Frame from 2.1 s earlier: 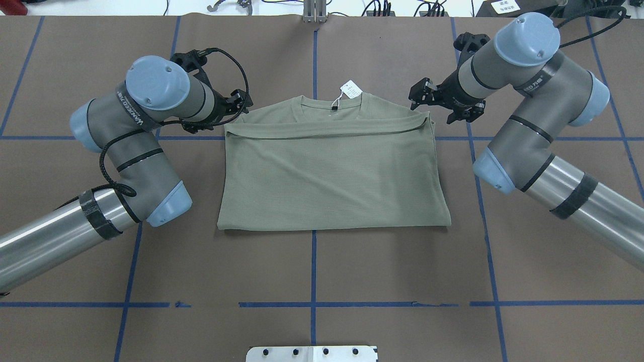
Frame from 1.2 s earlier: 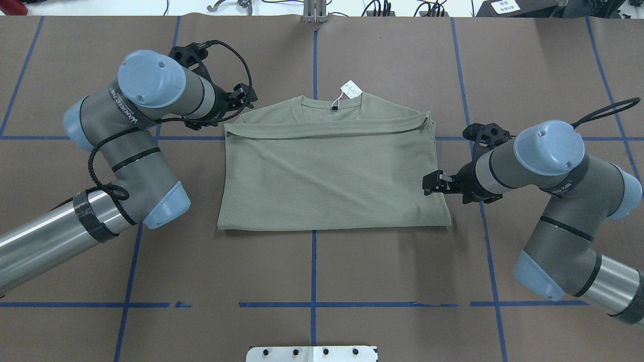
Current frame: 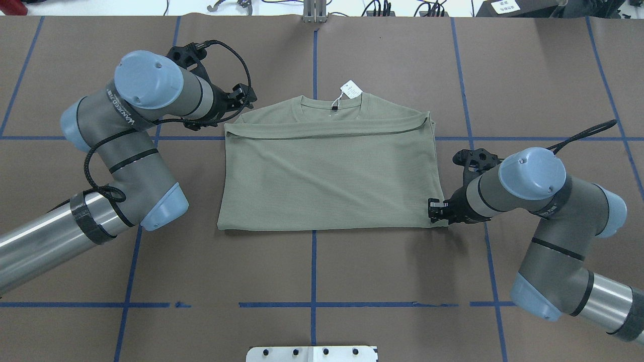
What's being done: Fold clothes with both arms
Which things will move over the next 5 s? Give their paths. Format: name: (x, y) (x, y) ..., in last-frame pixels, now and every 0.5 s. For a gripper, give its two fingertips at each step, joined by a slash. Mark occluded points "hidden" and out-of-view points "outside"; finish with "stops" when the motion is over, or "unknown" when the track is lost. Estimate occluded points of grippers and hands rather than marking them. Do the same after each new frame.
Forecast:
olive green T-shirt: (333, 166) (333, 166) (352, 187) (377, 223) (394, 251) stops
robot's left gripper: (217, 121)/(249, 105) (216, 122)/(249, 106) (217, 121)/(249, 105) (215, 116)/(248, 100) (216, 116)/(249, 100) (231, 159)/(265, 144) (255, 244)/(289, 226) (253, 250)/(286, 231) (248, 240)/(278, 223) (249, 241)/(277, 225) (255, 241)/(278, 228)
robot's right gripper: (429, 217)/(450, 220) (439, 219)/(440, 219) (452, 248)/(454, 248) (466, 343)/(467, 343) outside (441, 325)/(481, 329) (441, 243)/(480, 254) (442, 230)/(480, 242) stops

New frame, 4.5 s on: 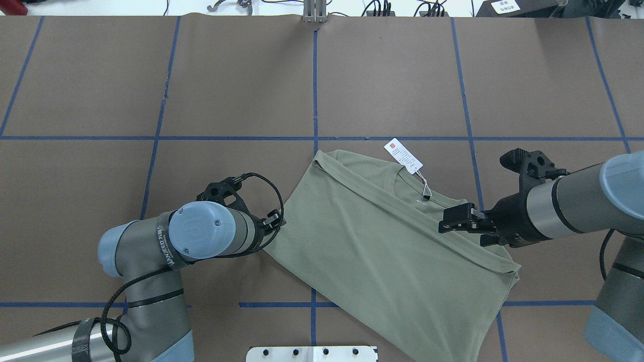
olive green T-shirt: (394, 251) (393, 251) (392, 251) (376, 240) (345, 219) (327, 195) (320, 175) (317, 170) stops
robot's left gripper: (249, 241)/(277, 225) (256, 241)/(279, 228) (264, 235)/(267, 233) (247, 196)/(248, 195) (228, 134)/(229, 133) (246, 94)/(247, 94) (265, 68)/(266, 67) (271, 61)/(278, 60) (240, 54)/(269, 50) (203, 70)/(238, 69) (183, 86)/(222, 85)
robot's right gripper: (440, 228)/(478, 240) (441, 228)/(479, 240) (440, 228)/(479, 240) (441, 225)/(479, 238) (439, 223)/(477, 236) (438, 219)/(475, 232) (438, 219)/(475, 232) (437, 217)/(475, 230) (435, 211)/(472, 221) (412, 198)/(451, 201) (357, 210)/(397, 203)

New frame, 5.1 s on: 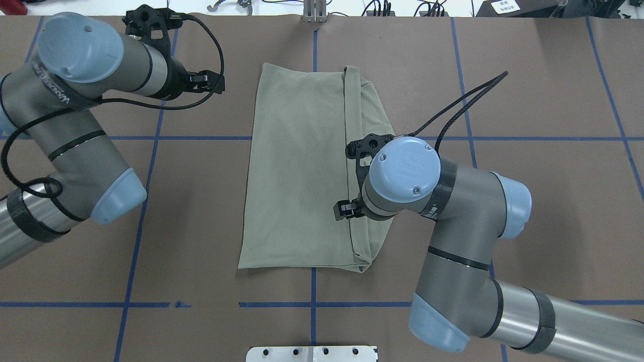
robot's left gripper: (180, 90)/(220, 89) (186, 111)/(226, 109) (189, 116)/(229, 114) (192, 121)/(232, 119) (192, 122)/(232, 119) stops
robot's right gripper: (351, 214)/(391, 206) (347, 239)/(385, 224) (340, 246)/(376, 230) (347, 249)/(382, 233) (354, 251)/(389, 236) (360, 251)/(395, 235) (354, 248)/(389, 233) (349, 247)/(382, 233) (352, 245)/(370, 237) (350, 244)/(364, 238) (352, 244)/(362, 239)

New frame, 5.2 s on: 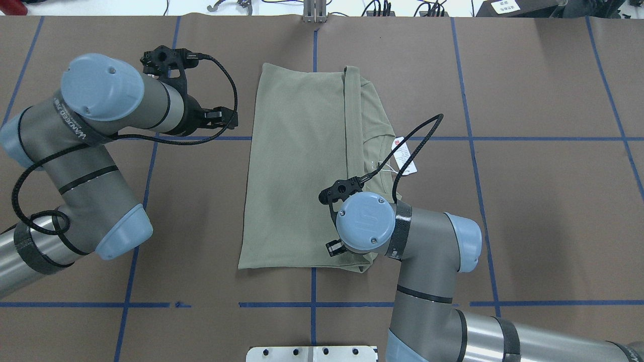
robot's right gripper: (352, 244)/(362, 239) (356, 244)/(362, 241) (364, 241)/(364, 241) (387, 245)/(387, 244) (392, 244)/(396, 242) (381, 229)/(410, 218) (361, 216)/(396, 202) (363, 208)/(397, 195) (368, 206)/(402, 193) (371, 192)/(405, 179) (384, 184)/(417, 171)

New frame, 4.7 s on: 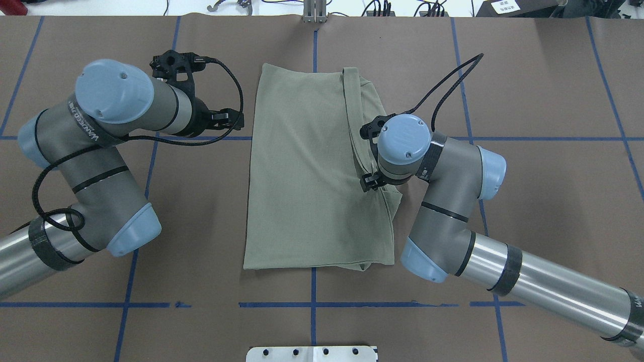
robot's left gripper: (200, 127)/(238, 125) (201, 128)/(239, 125) (201, 127)/(239, 125) (202, 123)/(241, 120) (203, 112)/(242, 109) (204, 110)/(243, 108) (205, 110)/(244, 108) (205, 109)/(245, 108) (207, 109)/(246, 107) (210, 111)/(249, 109) (218, 121)/(257, 117)
robot's right gripper: (375, 186)/(408, 173) (391, 185)/(424, 172) (385, 167)/(419, 155) (355, 139)/(388, 128) (353, 120)/(385, 109) (353, 119)/(385, 108) (353, 117)/(384, 106) (359, 110)/(390, 99) (370, 107)/(400, 95) (389, 102)/(419, 88) (384, 91)/(416, 78)

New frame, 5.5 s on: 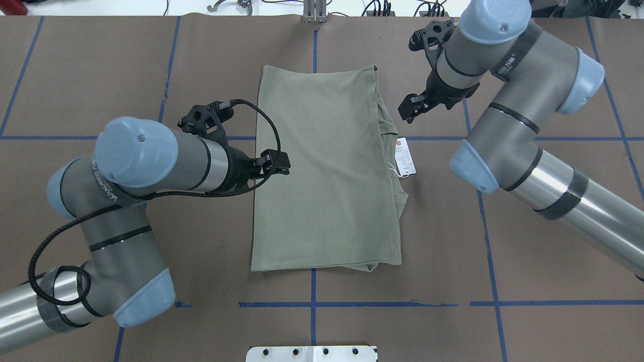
robot's left gripper: (249, 186)/(286, 171) (246, 242)/(280, 223) (238, 272)/(272, 252) (246, 286)/(277, 268) (246, 277)/(275, 259) (248, 271)/(274, 255) (253, 268)/(271, 256) (261, 265)/(269, 260) (267, 263)/(268, 262) stops
robot's right gripper: (410, 121)/(446, 108) (422, 144)/(461, 136) (420, 154)/(460, 146) (425, 157)/(464, 150) (426, 158)/(465, 151) (426, 159)/(465, 151) (426, 160)/(465, 153) (426, 160)/(465, 153) (422, 164)/(462, 158) (388, 201)/(430, 207) (371, 244)/(411, 259)

